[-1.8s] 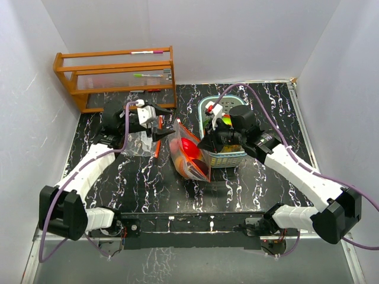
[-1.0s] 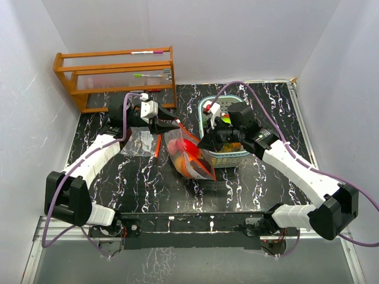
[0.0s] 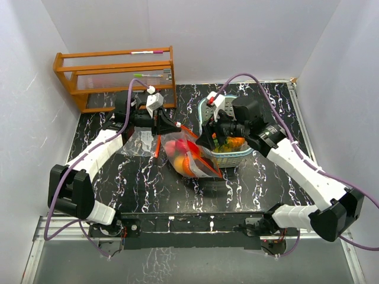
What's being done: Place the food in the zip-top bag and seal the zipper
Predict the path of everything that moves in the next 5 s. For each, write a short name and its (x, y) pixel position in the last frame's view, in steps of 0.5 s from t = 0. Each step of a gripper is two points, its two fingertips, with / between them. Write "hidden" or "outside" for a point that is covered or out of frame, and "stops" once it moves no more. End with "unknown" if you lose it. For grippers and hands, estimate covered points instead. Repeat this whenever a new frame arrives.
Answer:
zip-top bag filled with round fruit: (187, 154) (184, 152) (184, 152) (183, 152) (183, 152) (184, 151) (182, 145) (174, 130) (168, 123) (170, 113) (172, 120)
robot's left gripper: (181, 130)/(181, 130) (180, 127)/(180, 128) (180, 127)/(180, 128) (181, 127)/(181, 127) (181, 127)/(181, 127) (182, 128)/(182, 129) (174, 115)/(174, 115) (165, 101)/(165, 101) (160, 85)/(160, 86) (152, 83)/(166, 84) (140, 112)/(156, 113)
robot's right gripper: (196, 141)/(204, 130) (183, 126)/(190, 113) (178, 127)/(182, 118) (175, 125)/(178, 118) (177, 121)/(178, 120) (189, 129)/(190, 127) (202, 143)/(203, 141) (209, 151)/(210, 149) (209, 150)/(224, 142) (210, 146)/(228, 138) (214, 140)/(235, 133)

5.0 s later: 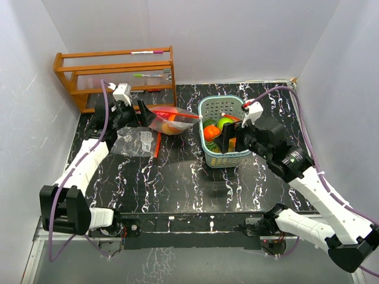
zip-top bag filled with round fruit: (172, 120) (159, 125) (151, 134) stops
clear zip-top bag with orange zipper: (134, 136) (134, 136) (130, 135) (130, 135) (130, 135) (123, 123) (138, 100) (160, 114) (168, 152) (171, 163) (173, 164)
robot's left gripper: (139, 114)/(155, 114) (112, 115)/(133, 110) (100, 108)/(119, 99) (93, 130)/(109, 118) (100, 133)/(114, 125) (109, 133)/(110, 133) (102, 68)/(102, 68) (132, 92)/(132, 91) (142, 133)/(145, 119) (150, 119)/(163, 114) (152, 140)/(171, 143)
robot's right gripper: (215, 139)/(235, 133) (218, 140)/(239, 134) (223, 146)/(244, 140) (224, 147)/(245, 141) (225, 148)/(246, 142) (228, 150)/(248, 145) (218, 153)/(236, 147) (213, 143)/(230, 135) (216, 144)/(233, 136) (215, 149)/(232, 142) (217, 150)/(234, 143)

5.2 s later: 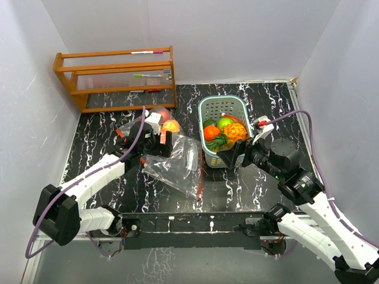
clear zip-top bag with orange zipper: (176, 164) (178, 166) (169, 132) (172, 128) (181, 136) (188, 141) (203, 137) (210, 139) (212, 143) (213, 149) (214, 149)
robot's left gripper: (153, 143)/(172, 147) (161, 152)/(162, 152) (146, 121)/(147, 122) (150, 124)/(151, 125) (151, 127)/(151, 127) (156, 128)/(156, 129) (150, 120)/(162, 128) (162, 119)/(176, 131) (194, 120)/(203, 127) (206, 125)/(218, 130) (216, 127)/(229, 130)
robot's right gripper: (218, 151)/(235, 144) (219, 152)/(236, 145) (215, 160)/(229, 152) (208, 157)/(218, 143) (222, 155)/(231, 136) (206, 159)/(209, 142) (213, 150)/(213, 149) (219, 142)/(220, 141) (214, 143)/(215, 142) stops

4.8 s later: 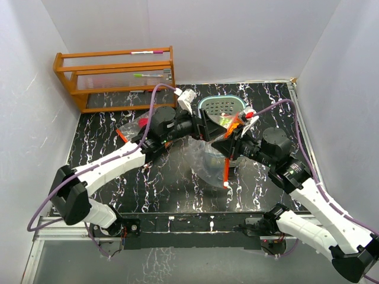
clear zip-top bag with orange zipper: (213, 153) (212, 145) (199, 150) (187, 155) (189, 155) (190, 154) (191, 154) (191, 155) (198, 156) (201, 149) (193, 143)
robot's left gripper: (213, 126)/(227, 129) (227, 127)/(228, 128) (198, 130)/(199, 130) (193, 142)/(193, 142) (194, 140)/(194, 141) (195, 141)/(196, 141) (198, 140)/(198, 141) (199, 139)/(199, 140) (175, 137)/(176, 137) (175, 135)/(191, 146) (177, 148)/(192, 154)
robot's right gripper: (211, 143)/(212, 143) (211, 144)/(211, 143) (220, 151)/(231, 143) (209, 149)/(214, 143) (206, 146)/(210, 141) (204, 145)/(208, 141) (203, 148)/(206, 146) (203, 149)/(203, 148) (217, 143)/(218, 143) (214, 139)/(215, 139) (199, 128)/(200, 128)

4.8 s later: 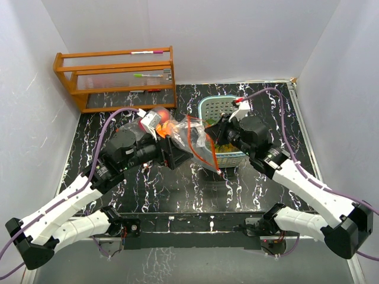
clear zip-top bag with orange zipper: (195, 142) (187, 146) (186, 144) (182, 139) (176, 135) (171, 135) (158, 125) (159, 126) (160, 127) (162, 128) (163, 128)
light blue plastic basket: (224, 131) (224, 131) (224, 131) (224, 131) (224, 131) (224, 131) (225, 131) (225, 132) (226, 133) (231, 130) (239, 131)
toy pineapple: (229, 135) hidden hidden hidden (229, 135) hidden hidden hidden (230, 138) (234, 133) (246, 131)
robot's left gripper: (179, 146)/(193, 154) (176, 148)/(192, 149) (175, 151)/(187, 152) (180, 150)/(182, 150) (163, 138)/(164, 139) (157, 143)/(158, 144) (145, 131)/(146, 131) (144, 134)/(145, 134) (148, 134)/(149, 134) (151, 134)/(152, 135) (153, 135)/(153, 135)
robot's right gripper: (205, 129)/(206, 129) (191, 133)/(192, 133) (193, 131)/(194, 131) (191, 133)/(192, 132) (209, 135)/(210, 135) (201, 138)/(216, 136) (212, 134)/(231, 133) (214, 132)/(234, 137) (205, 130)/(222, 140) (212, 128)/(228, 140) (228, 143)/(229, 144)

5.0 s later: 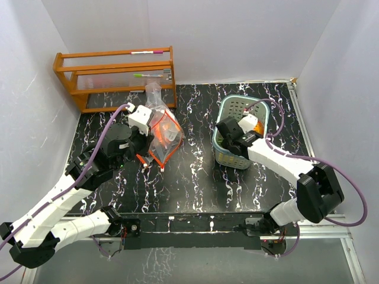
clear zip-top bag with orange zipper: (163, 128) (164, 128) (169, 130) (176, 130) (176, 121) (167, 128) (164, 133) (164, 130) (157, 122) (186, 150) (170, 155)
light blue plastic basket: (240, 131) (215, 142) (213, 146) stops
toy pineapple: (246, 131) (209, 140) (214, 138) (205, 147) (192, 149) (191, 135) (188, 129) (190, 130) (185, 135) (194, 146) (190, 146)
robot's left gripper: (153, 135)/(153, 135) (154, 135)/(155, 136) (160, 138)/(161, 138) (167, 137)/(168, 138) (173, 131)/(174, 131) (167, 135)/(168, 135) (175, 139)/(176, 139) (182, 140)/(183, 140) (184, 145)/(184, 146) (189, 157)/(190, 158) (188, 152)/(189, 153)
robot's right gripper: (228, 143)/(229, 144) (209, 156)/(210, 155) (218, 151)/(219, 150) (216, 166)/(217, 164) (203, 170)/(203, 168) (203, 152)/(204, 151) (199, 142)/(200, 141) (196, 145)/(197, 144) (196, 149)/(197, 148) (197, 147)/(198, 146) (201, 159)/(209, 153)

